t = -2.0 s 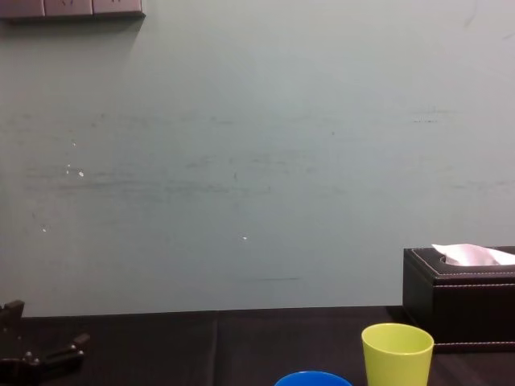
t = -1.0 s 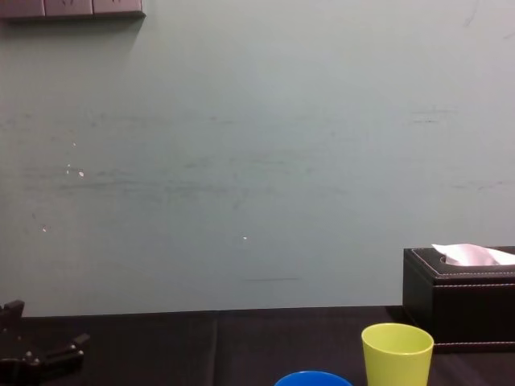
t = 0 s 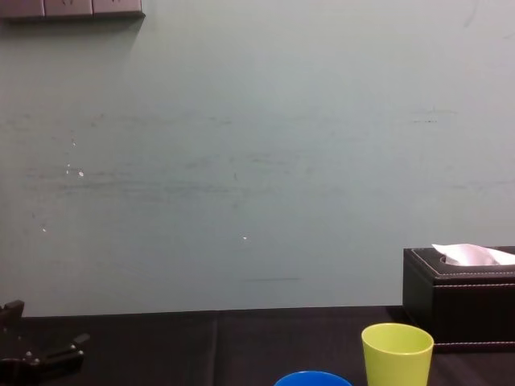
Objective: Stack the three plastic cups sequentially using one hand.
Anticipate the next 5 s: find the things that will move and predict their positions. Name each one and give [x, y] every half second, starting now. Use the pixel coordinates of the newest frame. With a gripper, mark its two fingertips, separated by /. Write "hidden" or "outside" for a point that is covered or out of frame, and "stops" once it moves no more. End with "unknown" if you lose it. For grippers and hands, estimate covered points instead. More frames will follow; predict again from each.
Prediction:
purple plastic cup: hidden hidden hidden hidden [409, 304] [378, 303] [339, 311] [323, 326] [322, 339] [321, 351] [319, 362]
right gripper: outside outside outside outside [394, 290]/[435, 260] [362, 290]/[403, 258] [321, 297]/[362, 263] [304, 315]/[345, 277] [303, 328]/[344, 289] [303, 341]/[343, 301] [302, 350]/[343, 308]

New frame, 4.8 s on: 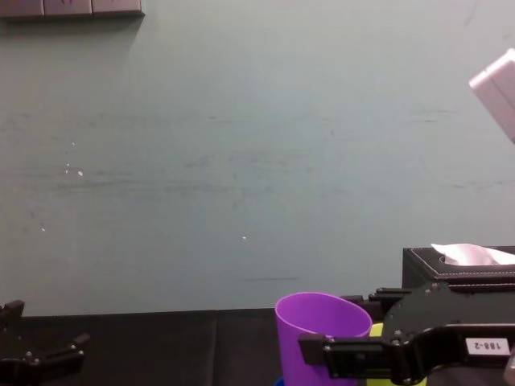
purple plastic cup: [320, 358] [318, 367] [316, 377] [314, 384] stops
right gripper: [303, 348]/[342, 308] [301, 353]/[344, 309] [300, 357]/[346, 310] [299, 362]/[348, 310] [356, 353]/[408, 307] [414, 344]/[468, 303] [440, 363]/[486, 330] [432, 384]/[472, 364] [411, 384]/[455, 361] [393, 384]/[439, 356] [382, 384]/[428, 352]

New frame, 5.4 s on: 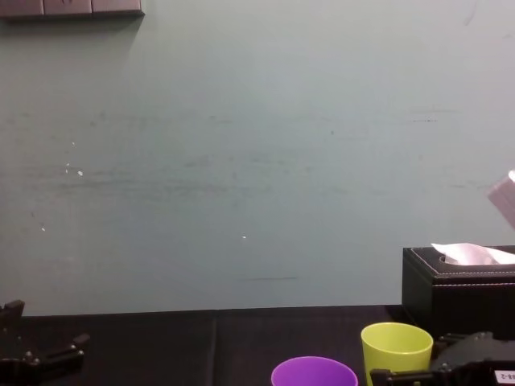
lime green plastic cup: [397, 370] [396, 370] [396, 370] [402, 356] [417, 322] [398, 281] [350, 287] [325, 304] [317, 325] [315, 343] [315, 354]
right gripper: [374, 381]/[420, 348] [373, 376]/[414, 346] [375, 373]/[408, 349] [381, 357]/[414, 333] [395, 319]/[433, 294] [376, 277]/[416, 249] [327, 285]/[369, 250] [301, 303]/[343, 264] [294, 324]/[335, 285] [291, 342]/[331, 302] [290, 350]/[332, 309]

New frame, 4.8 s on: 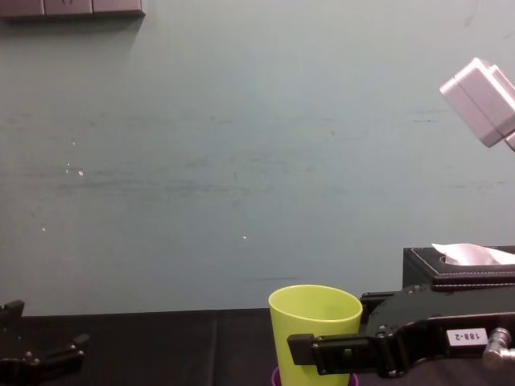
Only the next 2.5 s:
lime green plastic cup: [315, 349] [316, 362] [315, 384] stops
right gripper: [291, 349]/[330, 308] [290, 352]/[334, 310] [288, 354]/[336, 308] [320, 318]/[370, 280] [406, 310]/[458, 276] [454, 349]/[507, 317]

